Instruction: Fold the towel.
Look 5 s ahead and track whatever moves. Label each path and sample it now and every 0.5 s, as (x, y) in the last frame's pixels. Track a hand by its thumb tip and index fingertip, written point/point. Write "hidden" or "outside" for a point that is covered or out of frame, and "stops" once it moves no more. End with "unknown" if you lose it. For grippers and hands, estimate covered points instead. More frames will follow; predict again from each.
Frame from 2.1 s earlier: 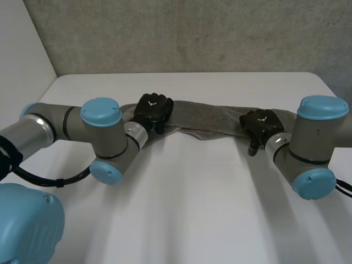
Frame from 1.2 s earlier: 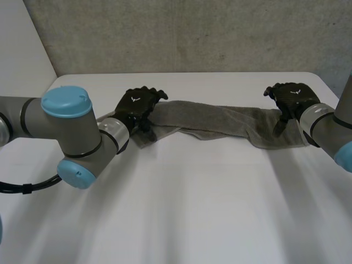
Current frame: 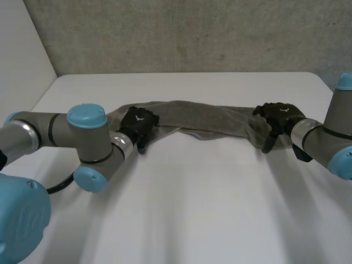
gray towel: (202, 123) (202, 123) (202, 123) (205, 135) (207, 147) (238, 196) (242, 199) (236, 187) (208, 126) (186, 94) (188, 165)
left robot hand: (141, 152)/(157, 122) (141, 149)/(156, 122) (138, 138)/(155, 113) (136, 142)/(153, 107) (135, 147)/(151, 101) (137, 156)/(155, 109) (143, 169)/(166, 130) (137, 163)/(155, 138) (119, 129)/(131, 107) (104, 122)/(115, 98) (106, 196)/(133, 151)
right robot hand: (265, 151)/(254, 114) (265, 156)/(252, 118) (249, 134)/(245, 100) (247, 158)/(236, 133) (246, 182)/(227, 166) (274, 240)/(243, 218) (294, 193)/(261, 153) (305, 194)/(276, 163) (287, 145)/(268, 122) (276, 122)/(261, 106) (288, 191)/(263, 176)

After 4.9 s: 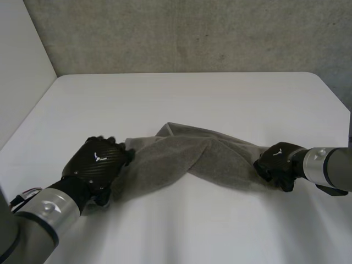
gray towel: (189, 164) (186, 167) (187, 166) (179, 110) (175, 105) (183, 145) (196, 161) (201, 167) (201, 167) (199, 154) (194, 94)
left robot hand: (103, 203)/(131, 159) (118, 170)/(144, 120) (115, 175)/(131, 145) (102, 100)/(108, 81) (97, 108)/(105, 87) (101, 172)/(114, 145) (100, 183)/(116, 152) (97, 183)/(113, 152) (97, 179)/(112, 149) (95, 155)/(108, 128) (92, 76)/(100, 48)
right robot hand: (286, 189)/(261, 174) (298, 198)/(271, 183) (296, 189)/(268, 173) (289, 107)/(270, 85) (282, 114)/(263, 92) (278, 169)/(256, 151) (275, 161)/(258, 143) (263, 169)/(250, 150) (259, 166)/(247, 151) (259, 144)/(250, 136) (271, 57)/(261, 44)

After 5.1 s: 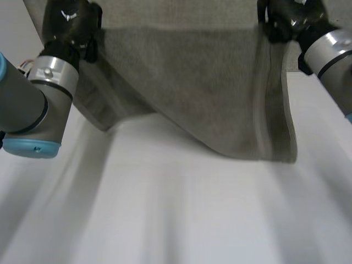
gray towel: (193, 82) (191, 111) (190, 139) (190, 156) (190, 156) (187, 153) (184, 116) (183, 77) (181, 37) (176, 102) (172, 141)
left robot hand: (91, 60)/(98, 32) (88, 106)/(102, 67) (85, 152)/(107, 102) (86, 181)/(110, 130) (92, 183)/(111, 149) (91, 175)/(105, 152) (79, 113)/(86, 85) (62, 59)/(70, 43) (46, 5)/(53, 0) (60, 116)/(83, 83) (70, 180)/(98, 139)
right robot hand: (273, 40)/(263, 25) (274, 101)/(259, 79) (275, 162)/(255, 133) (277, 199)/(254, 166) (278, 201)/(258, 168) (282, 185)/(268, 169) (309, 92)/(295, 74) (309, 46)/(296, 37) (308, 0)/(297, 0) (281, 111)/(264, 98) (266, 178)/(244, 156)

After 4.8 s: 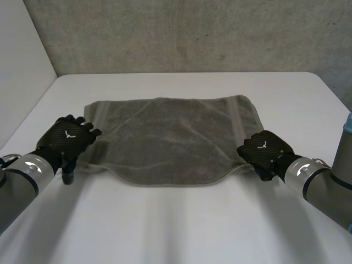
gray towel: (172, 141) (172, 141) (179, 119) (187, 145) (189, 147) (186, 144) (192, 147) (213, 149) (235, 150) (229, 152) (210, 154)
left robot hand: (68, 182)/(100, 133) (73, 178)/(95, 150) (54, 135)/(71, 108) (70, 153)/(92, 126) (88, 142)/(107, 117) (90, 134)/(106, 99) (86, 141)/(103, 93) (90, 147)/(106, 98) (94, 154)/(108, 102) (95, 139)/(106, 83) (124, 131)/(137, 72)
right robot hand: (265, 178)/(244, 156) (266, 178)/(245, 157) (311, 130)/(293, 110) (312, 133)/(295, 118) (293, 124)/(278, 107) (284, 117)/(271, 84) (288, 117)/(274, 70) outside outside (213, 117)/(196, 94) (209, 150)/(183, 110)

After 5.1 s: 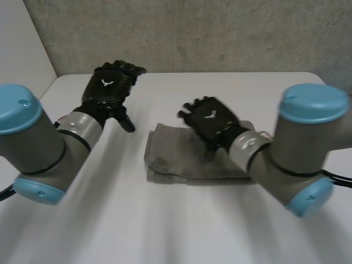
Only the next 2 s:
gray towel: (206, 155) (196, 154) (186, 154) (178, 154) (179, 155)
left robot hand: (131, 130)/(145, 71) (124, 131)/(134, 73) (117, 132)/(123, 75) (120, 138)/(125, 83) (160, 157)/(169, 104)
right robot hand: (208, 158)/(179, 114) (197, 171)/(164, 134) (185, 183)/(148, 154) (186, 187)/(150, 158) (227, 158)/(208, 111)

